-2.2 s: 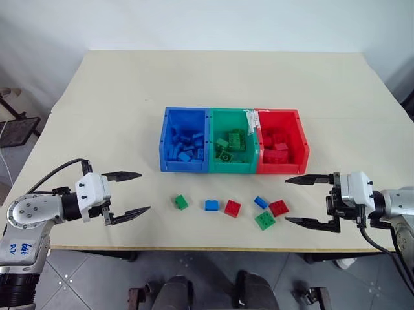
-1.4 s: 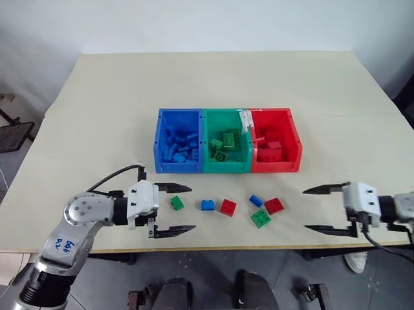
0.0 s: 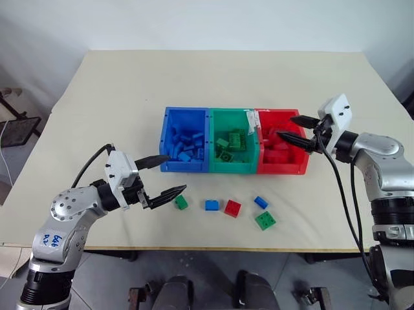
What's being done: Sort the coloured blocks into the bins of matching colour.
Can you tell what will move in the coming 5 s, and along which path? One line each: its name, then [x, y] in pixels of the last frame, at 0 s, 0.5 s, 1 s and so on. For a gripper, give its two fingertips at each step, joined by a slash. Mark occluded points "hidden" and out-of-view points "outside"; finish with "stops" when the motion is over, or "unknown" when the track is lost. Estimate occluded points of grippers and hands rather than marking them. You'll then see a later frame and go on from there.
large green block: [265, 220] [264, 220] [264, 220] [263, 218] [260, 214] [237, 139] [236, 149] [236, 152] [236, 151] [235, 151] hidden
narrow blue block: [261, 202] [260, 202] [260, 202] [260, 202] [259, 201] [258, 201] [259, 202] [259, 201] [258, 199] [243, 176] [204, 143]
small green block: [181, 202] [180, 202] [181, 202] [181, 202] [180, 201] [177, 203] [179, 203] [180, 203] [179, 202] [177, 203] [173, 205]
left gripper: [171, 157]/[187, 185] [177, 173]/[185, 206] [184, 193]/[185, 229] [180, 198]/[181, 234] [173, 196]/[177, 231] [154, 172]/[168, 200] [164, 168]/[178, 198] [171, 174]/[182, 205] [177, 181]/[184, 214] [166, 181]/[176, 210] [140, 174]/[160, 197]
right gripper: [290, 118]/[276, 132] [310, 158]/[299, 186] [293, 195]/[295, 231] [269, 203]/[273, 234] [260, 205]/[260, 223] [243, 124]/[234, 140] [268, 143]/[257, 169] [269, 163]/[260, 185] [262, 181]/[256, 196] [244, 173]/[239, 181] [207, 135]/[200, 145]

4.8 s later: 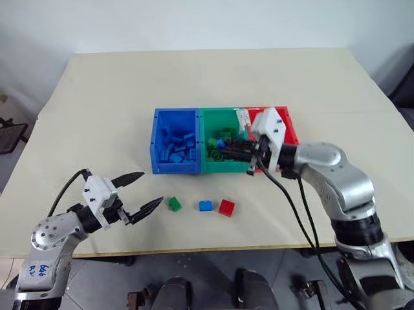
large green block: hidden [224, 154] [227, 152] [230, 152] [232, 151] [234, 152] [233, 151] [233, 151] [232, 151] [234, 151] [237, 152]
narrow blue block: [221, 143] [179, 142] [173, 141] [176, 140] [179, 139] [181, 139] [179, 139] [179, 139] [179, 139] [180, 139] [184, 138]
square red block: [226, 207] [223, 208] [224, 208] [226, 208] [228, 207] [232, 202] [280, 117] [276, 132] [277, 132] [279, 132] [283, 133]
blue block: [206, 206] [202, 207] [203, 207] [205, 206] [208, 205] [210, 205] [208, 205] [208, 207] [208, 205] [209, 205] [214, 207]
left gripper: [145, 172]/[164, 197] [134, 176]/[155, 198] [143, 179]/[160, 203] [161, 184]/[171, 213] [179, 190]/[182, 223] [174, 190]/[179, 223] [175, 158]/[191, 187] [168, 161]/[181, 189] [136, 178]/[146, 207] [212, 189]/[219, 220] [211, 201]/[213, 211]
right gripper: [223, 143]/[218, 150] [183, 123]/[174, 136] [192, 129]/[183, 152] [214, 157]/[206, 184] [235, 185]/[230, 215] [230, 194]/[225, 209] [285, 110]/[270, 120] [274, 130]/[261, 158] [270, 187]/[269, 222] [272, 187]/[269, 224] [275, 188]/[270, 224]

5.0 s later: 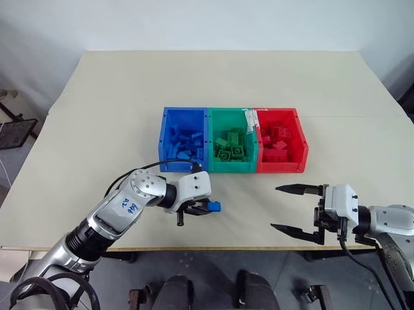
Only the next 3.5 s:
blue block: [214, 207] [197, 146] [175, 137] [174, 138] [174, 138] [171, 138] hidden hidden
small green block: hidden [182, 203] [179, 203] [180, 202] [180, 202] [177, 201] [217, 147] [229, 136]
left gripper: [211, 201]/[213, 211] [192, 144]/[199, 151] [167, 127]/[185, 141] [118, 172]/[133, 195] [175, 185]/[185, 214] [175, 195]/[181, 208] [210, 141]/[220, 154] [228, 120]/[242, 140]
right gripper: [275, 188]/[270, 224] [292, 154]/[275, 187] [286, 148]/[269, 181] [250, 178]/[249, 215] [261, 182]/[259, 217] [267, 189]/[263, 225] [310, 158]/[287, 185] [316, 156]/[290, 180]

